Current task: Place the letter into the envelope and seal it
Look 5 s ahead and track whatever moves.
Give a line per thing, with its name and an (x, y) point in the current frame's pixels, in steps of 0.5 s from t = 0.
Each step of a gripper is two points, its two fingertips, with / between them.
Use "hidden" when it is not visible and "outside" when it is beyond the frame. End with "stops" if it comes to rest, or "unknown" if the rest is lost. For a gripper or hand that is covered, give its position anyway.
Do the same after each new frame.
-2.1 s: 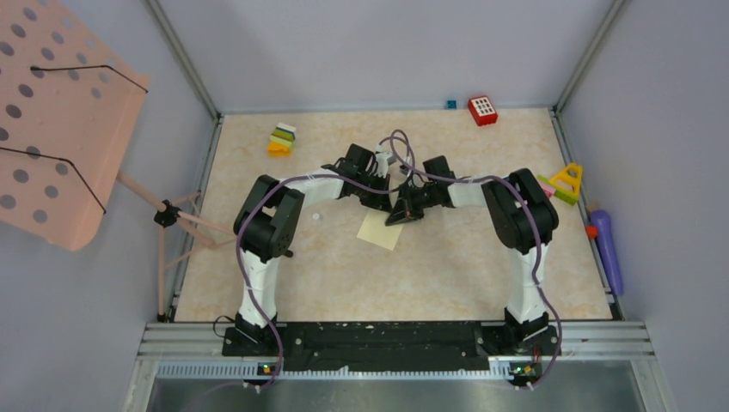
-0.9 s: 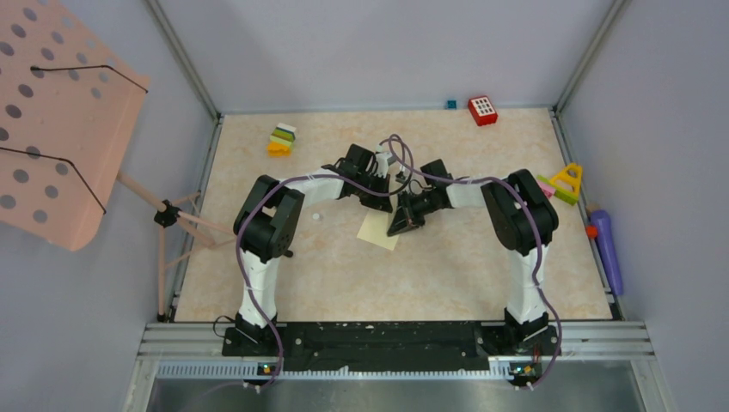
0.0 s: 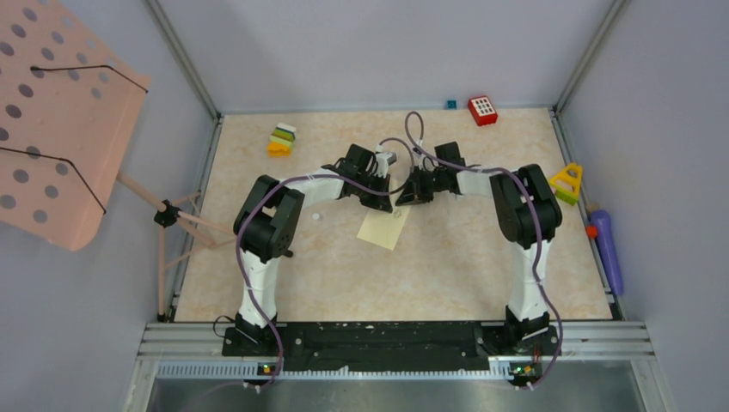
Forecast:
robot's left gripper: (391, 211)/(391, 211) (393, 212)/(394, 212) (367, 183)/(381, 190) (359, 225)/(373, 232) (379, 237)/(391, 245) (405, 240)/(415, 247) (411, 226)/(424, 234) (354, 204)/(368, 218) (325, 216)/(343, 234) (312, 205)/(333, 224) (309, 203)/(331, 222)
robot's right gripper: (397, 203)/(397, 204) (406, 183)/(407, 183) (415, 165)/(419, 164) (415, 201)/(425, 199) (401, 195)/(411, 196) (391, 171)/(401, 173) (438, 148)/(451, 149) (448, 180)/(462, 180) (458, 172)/(474, 169) (461, 188)/(476, 185) (459, 195)/(465, 193)

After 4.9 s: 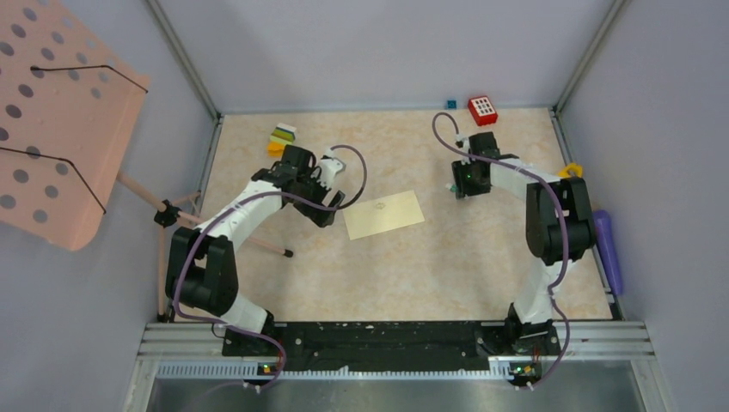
green and white glue stick: (457, 189) (435, 196) (411, 207) (402, 215) (402, 221) (402, 225) (398, 211) (394, 194) stops
robot's left gripper: (310, 204)/(331, 222) (324, 194)/(342, 214) (372, 180)/(374, 205) (393, 202)/(391, 227) (399, 217)/(397, 232) (398, 222)/(398, 225) (394, 202)/(395, 205) (394, 191)/(396, 194) (391, 190)/(393, 192) (392, 194)/(394, 196) (393, 198)/(394, 199)
robot's right gripper: (457, 196)/(469, 194) (448, 191)/(450, 190) (414, 208)/(414, 207) (408, 225)/(408, 224) (408, 230)/(408, 229) (407, 232)/(406, 228) (403, 212)/(403, 213) (402, 190)/(401, 192) (407, 186)/(407, 187) (407, 190)/(407, 189) (403, 208)/(405, 197)

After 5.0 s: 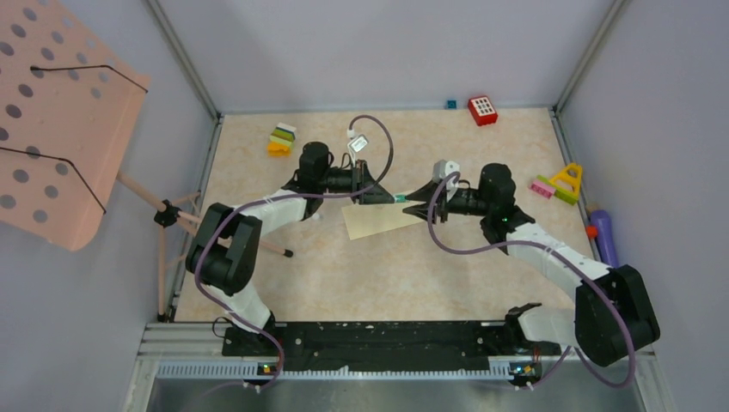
robot's right gripper: (403, 208)/(405, 198) (412, 187)/(414, 181) (408, 195)/(408, 194) (404, 198)/(405, 198) (405, 200)/(405, 199) (404, 218)/(406, 204) (410, 195)/(412, 182) (406, 202)/(407, 201) (404, 199)/(404, 199) (405, 204)/(406, 200) (404, 214)/(407, 195)

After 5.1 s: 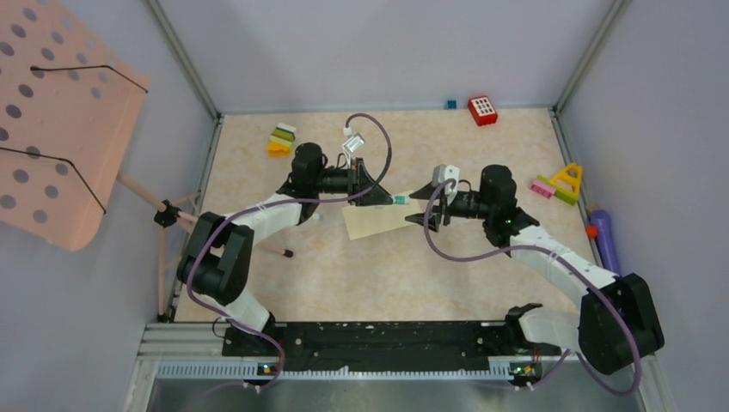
robot's right gripper: (406, 216)/(409, 196) (406, 200)/(407, 199) (407, 197)/(407, 197) (405, 202)/(406, 198) (403, 207)/(410, 186) (408, 196)/(409, 196) (409, 195)/(408, 198) (403, 201)/(402, 203) (404, 200)/(404, 198) (404, 212)/(406, 194) (409, 205)/(411, 194)

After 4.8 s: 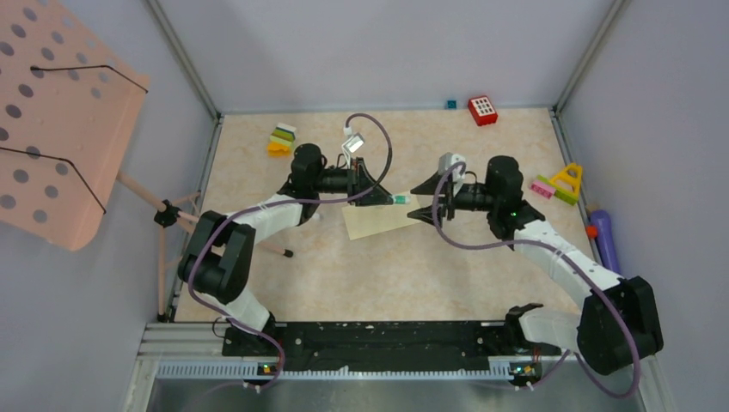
robot's right gripper: (407, 213)/(410, 192) (407, 201)/(408, 197) (412, 194)/(413, 192) (406, 198)/(407, 197) (404, 201)/(404, 199) (400, 206)/(401, 195) (409, 197)/(412, 184) (407, 201)/(406, 202) (407, 198)/(406, 199) (402, 206)/(402, 200) (404, 212)/(408, 192)

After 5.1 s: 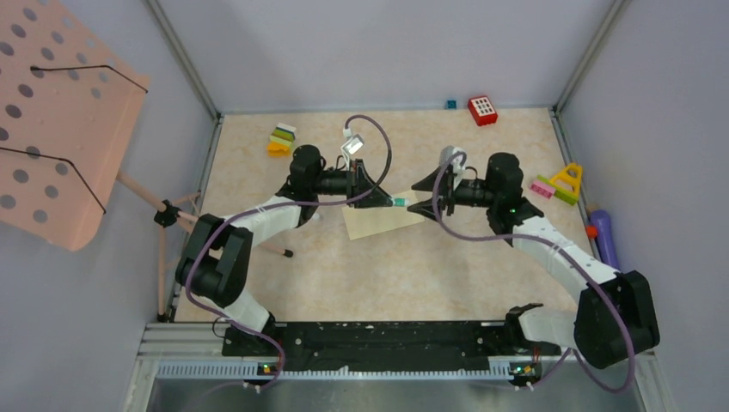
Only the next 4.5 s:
green and white glue stick: (396, 201) (396, 201) (395, 201) (396, 201) (396, 200) (396, 200) (397, 201) (398, 204) (396, 215) (400, 223)
robot's left gripper: (392, 200)/(392, 202) (392, 200)/(392, 202) (392, 200)/(392, 202) (392, 197)/(392, 200) (392, 198)/(392, 200) (392, 198)/(393, 200) (393, 198)/(393, 200) (393, 199)/(393, 202) (342, 156)/(349, 167) (302, 179)/(322, 201)
robot's right gripper: (407, 207)/(411, 188) (405, 209)/(404, 210) (405, 206)/(404, 206) (405, 202)/(405, 199) (405, 213)/(406, 190) (396, 213)/(397, 191) (395, 208)/(396, 196) (395, 204)/(395, 198) (397, 219)/(397, 213) (403, 225)/(403, 219)

